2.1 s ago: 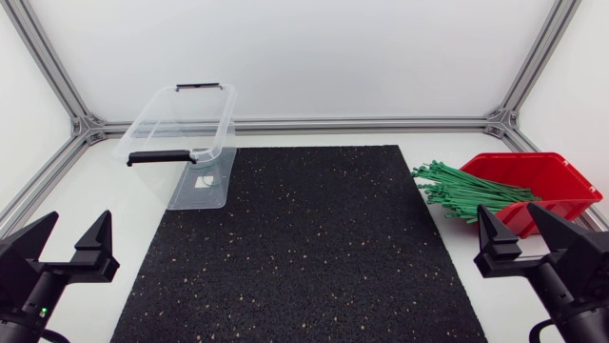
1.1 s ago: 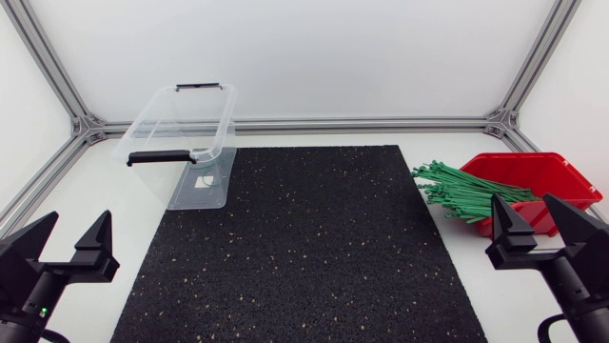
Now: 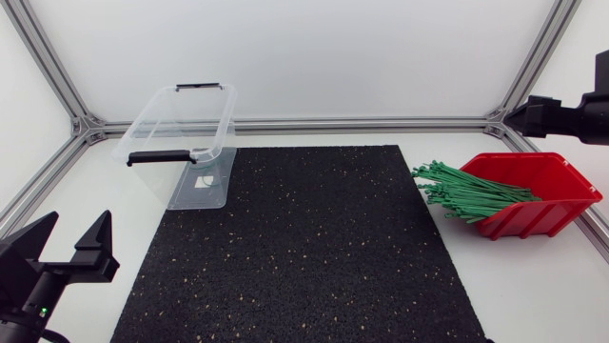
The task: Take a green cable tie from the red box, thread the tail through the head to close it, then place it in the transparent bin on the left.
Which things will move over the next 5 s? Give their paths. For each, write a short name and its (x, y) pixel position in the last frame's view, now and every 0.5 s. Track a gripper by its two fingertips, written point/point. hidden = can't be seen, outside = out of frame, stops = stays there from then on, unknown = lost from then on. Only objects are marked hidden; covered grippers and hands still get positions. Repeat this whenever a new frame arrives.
robot's right gripper: (501, 119)/(549, 123) (500, 142)/(536, 127) (496, 186)/(500, 151) (488, 218)/(485, 179) (479, 229)/(477, 194) (476, 228)/(473, 197) (472, 222)/(470, 201) (469, 216)/(468, 200) (468, 216)/(467, 205) (467, 213)/(467, 208) (469, 213)/(468, 210)

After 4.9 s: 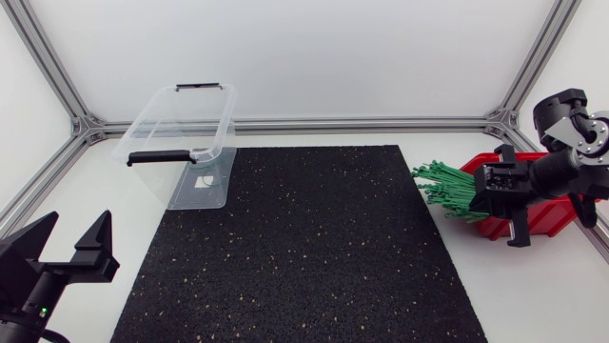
green cable tie: (497, 206) (502, 206) (502, 193) (501, 148) (442, 137) (379, 195) (349, 232) (343, 239) (337, 247) stops
robot's left gripper: (59, 213)/(115, 212) (59, 213)/(115, 212) (59, 213)/(115, 212) (59, 213)/(115, 212) (59, 213)/(115, 212) (59, 213)/(115, 212) (59, 213)/(115, 212) (59, 213)/(115, 212) (60, 213)/(116, 212) (66, 213)/(122, 213) (76, 205)/(128, 212)
robot's right gripper: (469, 213)/(468, 209) (476, 212)/(476, 209) (477, 189)/(476, 186) (478, 136)/(478, 133) (422, 109)/(422, 104) (334, 175)/(334, 171) (291, 216)/(291, 213) (272, 239)/(273, 236) (265, 259)/(268, 239) (283, 255)/(288, 223) (326, 229)/(335, 189)

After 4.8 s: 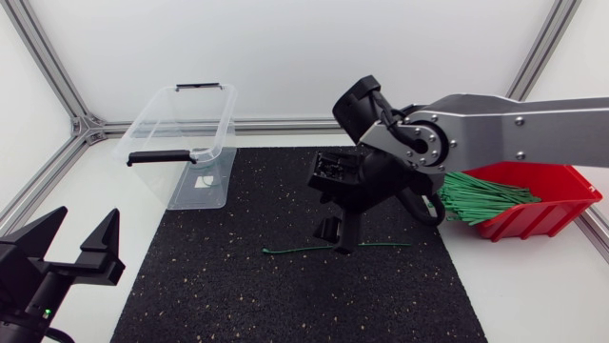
green cable tie: (337, 247) (337, 247) (337, 247) (337, 247) (337, 247) (337, 247) (337, 247) (337, 247) (339, 231) (342, 215) (333, 203)
robot's left gripper: (68, 209)/(123, 211) (80, 205)/(129, 213) (87, 210)/(141, 219) (115, 194)/(160, 206) (160, 186)/(195, 215) (198, 201)/(219, 234) (205, 201)/(224, 234) (207, 200)/(225, 234) (212, 202)/(229, 236) (220, 179)/(239, 212) (237, 136)/(256, 163)
robot's right gripper: (310, 242)/(318, 206) (344, 227)/(354, 184) (351, 235)/(360, 190) (324, 260)/(328, 216) (301, 267)/(303, 227) (287, 260)/(288, 228) (282, 258)/(282, 240) (283, 258)/(283, 252) (283, 256)/(283, 256) (287, 209)/(287, 209) (284, 148)/(284, 148)

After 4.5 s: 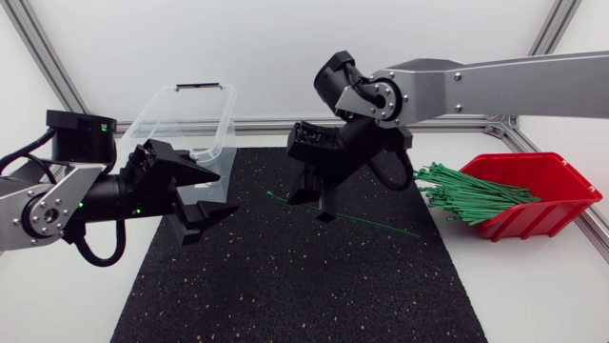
green cable tie: (342, 215) (333, 203) (325, 190) (317, 177) (313, 180) (307, 183) stops
robot's left gripper: (220, 179)/(239, 212) (237, 136)/(256, 163) (245, 119)/(258, 141) (253, 121)/(264, 142) (266, 132)/(276, 151) (267, 133)/(275, 149) (267, 129)/(275, 143) (271, 126)/(279, 138) (275, 126)/(281, 135) stops
robot's right gripper: (287, 209)/(287, 209) (284, 148)/(284, 148) (280, 122)/(280, 122) (278, 139)/(278, 139) (278, 143)/(278, 143) (275, 142)/(275, 142) (279, 138)/(279, 138) (278, 139)/(278, 139) (278, 144)/(278, 144) (285, 135)/(285, 135) (284, 138)/(284, 138)

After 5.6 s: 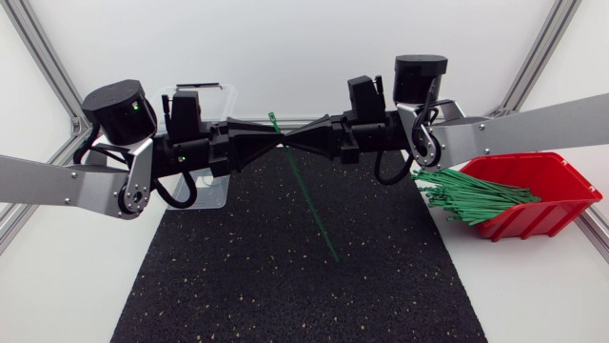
green cable tie: (303, 188) (303, 188) (302, 188) (301, 188) (297, 183) (294, 177) (285, 172) (276, 170) (272, 175) (290, 190) (301, 208)
robot's left gripper: (282, 132)/(287, 138) (282, 129)/(285, 133) (283, 129)/(284, 130) (283, 129)/(283, 129) (281, 130)/(281, 130) (281, 131)/(281, 131) (279, 110)/(279, 110) (267, 101)/(267, 101) (266, 106)/(266, 106) (300, 126)/(300, 126) (323, 137)/(323, 137)
robot's right gripper: (278, 140)/(278, 140) (278, 141)/(278, 141) (278, 140)/(278, 140) (276, 141)/(276, 141) (270, 144)/(270, 144) (268, 145)/(269, 145) (284, 140)/(290, 131) (310, 168)/(318, 145) (346, 194)/(360, 163) (355, 204)/(374, 164) (360, 205)/(373, 157)

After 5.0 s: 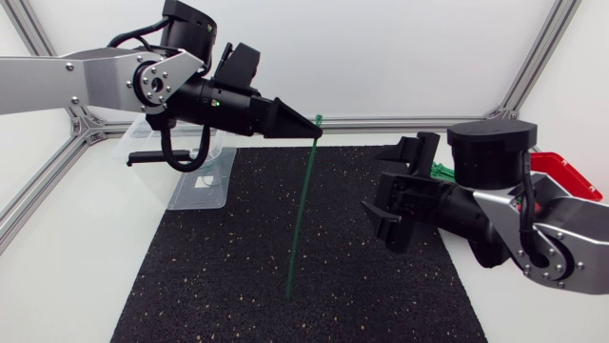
green cable tie: (301, 209) (311, 190) (302, 186) (303, 186) (301, 191) (296, 196) (292, 199) (282, 203) (271, 206) stops
robot's left gripper: (323, 136)/(323, 136) (333, 125)/(333, 125) (321, 119)/(321, 119) (324, 119)/(324, 119) (324, 124)/(324, 124) (324, 129)/(324, 129) (315, 127)/(315, 127) (307, 130)/(307, 130) (292, 141)/(292, 141) stops
robot's right gripper: (361, 205)/(374, 157) (347, 212)/(351, 169) (323, 232)/(315, 196) (311, 241)/(297, 210) (295, 237)/(280, 215) (283, 236)/(275, 225) (274, 237)/(267, 227) (267, 241)/(260, 230) (259, 257)/(251, 247) (259, 264)/(251, 254) (268, 254)/(253, 232)

